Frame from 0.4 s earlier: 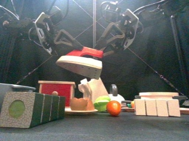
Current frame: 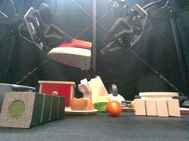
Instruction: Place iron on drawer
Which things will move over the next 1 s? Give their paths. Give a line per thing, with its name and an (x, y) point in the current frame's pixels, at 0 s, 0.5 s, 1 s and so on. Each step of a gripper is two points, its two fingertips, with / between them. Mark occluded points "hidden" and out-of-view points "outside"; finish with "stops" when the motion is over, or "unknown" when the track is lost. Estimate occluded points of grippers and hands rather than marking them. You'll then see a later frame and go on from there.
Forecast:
red and white toy iron: (72, 54) (61, 64) (57, 69)
left gripper: (72, 41)/(69, 45) (61, 54)/(59, 56) (58, 60)/(56, 62)
right gripper: (103, 43)/(101, 53) (103, 47)/(103, 58) (102, 60)/(103, 69)

